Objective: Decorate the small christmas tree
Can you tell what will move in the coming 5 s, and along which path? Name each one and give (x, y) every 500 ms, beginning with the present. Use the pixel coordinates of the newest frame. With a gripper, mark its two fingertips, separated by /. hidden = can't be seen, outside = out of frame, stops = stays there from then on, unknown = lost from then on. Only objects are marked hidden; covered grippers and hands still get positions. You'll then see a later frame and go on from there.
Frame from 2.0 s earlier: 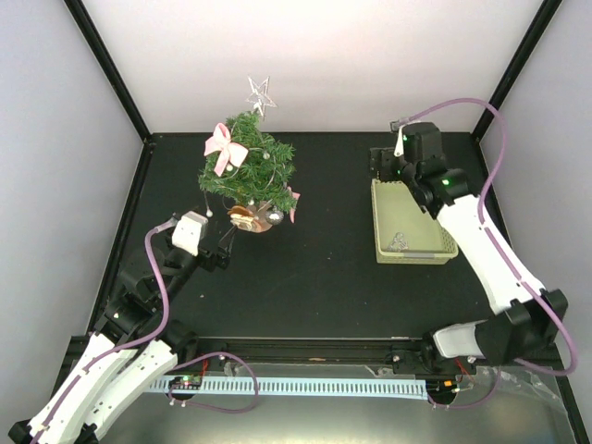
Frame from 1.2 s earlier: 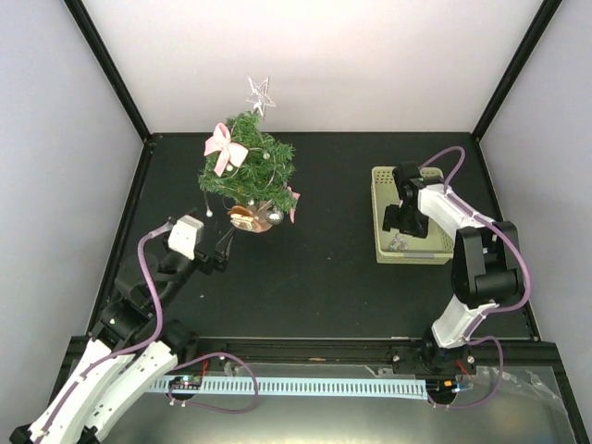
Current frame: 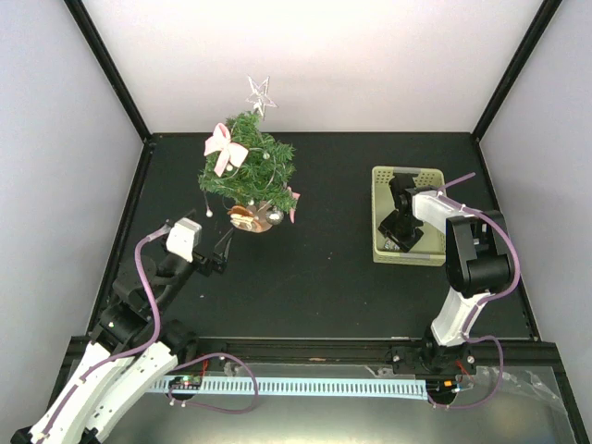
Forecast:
silver glitter ornament: (392, 241) (393, 241) (394, 241) (393, 241) (392, 241) (390, 241) (384, 238) (373, 233) stops
robot's left gripper: (195, 210)/(233, 229) (195, 210)/(233, 229) (195, 211)/(233, 229) (196, 211)/(234, 230) (196, 211)/(234, 230) (196, 211)/(234, 230) (196, 211)/(234, 230) (198, 211)/(235, 231) (245, 208)/(257, 219) (324, 213)/(332, 222) (347, 213)/(355, 220)
robot's right gripper: (386, 237)/(401, 249) (387, 234)/(400, 245) (392, 229)/(406, 240) (392, 223)/(410, 235) (387, 233)/(404, 246) (391, 235)/(403, 243) (378, 227)/(387, 233) (366, 223)/(373, 228) (389, 197)/(398, 201) (391, 189)/(418, 202) (386, 199)/(413, 210)

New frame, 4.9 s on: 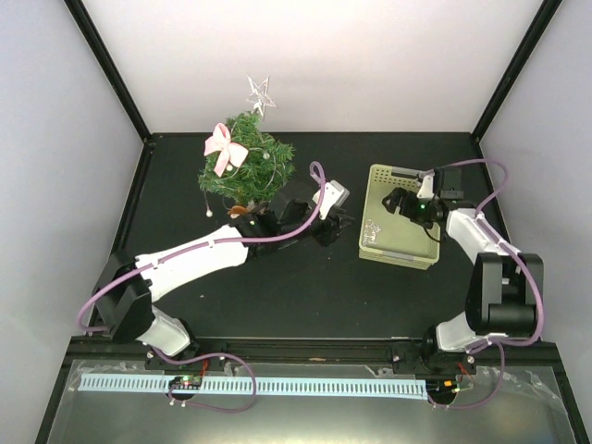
robot's left gripper: (345, 214)/(353, 222) (351, 215)/(359, 223) (356, 230)/(362, 235) (360, 237)/(365, 241) (363, 239)/(366, 241) (364, 239)/(367, 241) (361, 235)/(365, 238) (364, 236)/(367, 238) (363, 236)/(367, 237) (364, 232)/(368, 234) (359, 230)/(364, 233)
robot's right gripper: (383, 201)/(409, 212) (410, 188)/(439, 200) (390, 210)/(404, 216) (378, 220)/(389, 226) (369, 216)/(380, 223) (363, 218)/(371, 225) (373, 220)/(384, 228) (364, 228)/(375, 237) (363, 226)/(371, 235) (380, 211)/(393, 217) (371, 225)/(388, 227)

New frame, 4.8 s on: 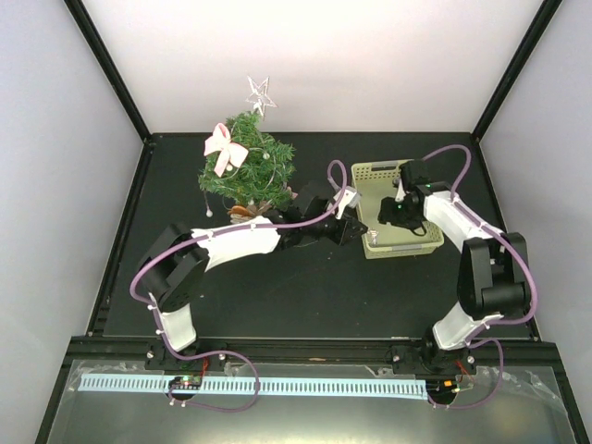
silver glitter ornament: (373, 236) (373, 236) (374, 235) (375, 234) (375, 235) (378, 231) (386, 221) (386, 221) (386, 220) (386, 220) (394, 220)
robot's left gripper: (361, 227)/(366, 230) (355, 237)/(360, 241) (356, 234)/(361, 238) (355, 236)/(360, 239) (355, 234)/(361, 238) (354, 236)/(360, 240) (354, 235)/(360, 240) (354, 235)/(360, 239) (354, 235)/(360, 240) (354, 235)/(359, 239) (353, 226)/(360, 232)
robot's right gripper: (378, 218)/(396, 222) (376, 228)/(390, 229) (377, 230)/(389, 230) (393, 214)/(401, 214) (376, 221)/(389, 222) (379, 222)/(389, 223) (382, 211)/(398, 212) (377, 223)/(397, 225) (381, 222)/(391, 223) (381, 222)/(390, 223) (385, 216)/(394, 217)

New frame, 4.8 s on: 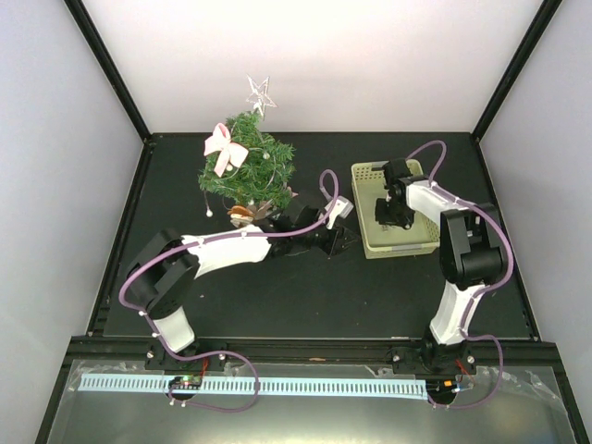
silver glitter ornament: (387, 220) (410, 219) (410, 219) (410, 219) (411, 219) (411, 219) (411, 219) (408, 219) (399, 220) (390, 220) (389, 220)
robot's left gripper: (352, 236)/(359, 241) (344, 194)/(352, 203) (315, 216)/(324, 227) (301, 220)/(310, 233) (300, 221)/(309, 234) (299, 222)/(309, 234) stops
robot's right gripper: (383, 221)/(392, 222) (388, 203)/(399, 204) (394, 200)/(410, 202) (389, 202)/(406, 204) (384, 206)/(399, 209) (372, 204)/(388, 207) (388, 202)/(406, 205) (387, 204)/(405, 207) (384, 206)/(402, 209) (368, 205)/(385, 208) (381, 207)/(401, 210)

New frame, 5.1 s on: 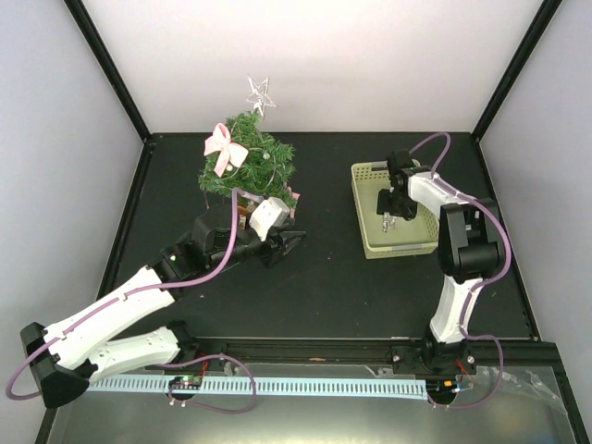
robot's right gripper: (382, 212)/(402, 214) (382, 218)/(398, 220) (384, 219)/(395, 220) (384, 219)/(395, 220) (386, 212)/(398, 213) (380, 219)/(398, 221) (383, 219)/(395, 221) (384, 219)/(394, 220) (386, 218)/(396, 219) (381, 222)/(398, 225) (382, 223)/(394, 225)

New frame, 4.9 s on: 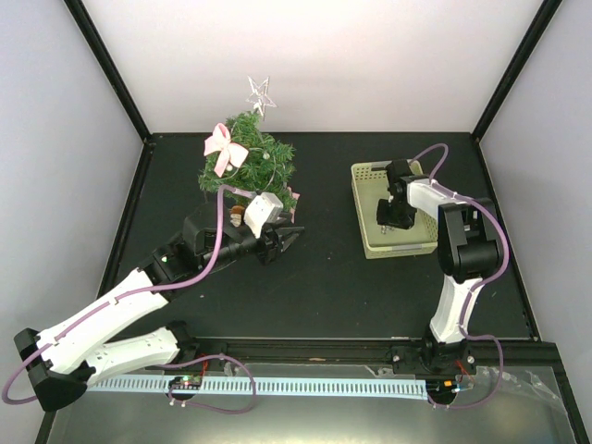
robot's left gripper: (292, 217)/(303, 230) (292, 217)/(303, 230) (293, 217)/(303, 230) (292, 214)/(303, 228) (289, 213)/(301, 227) stops
robot's right gripper: (381, 223)/(394, 226) (384, 224)/(393, 225) (380, 213)/(399, 216) (380, 213)/(395, 215) (382, 213)/(392, 214) (382, 208)/(394, 208) (380, 201)/(389, 200) (379, 207)/(387, 208) (381, 209)/(381, 209) (377, 200)/(386, 200) (376, 209)/(404, 210)

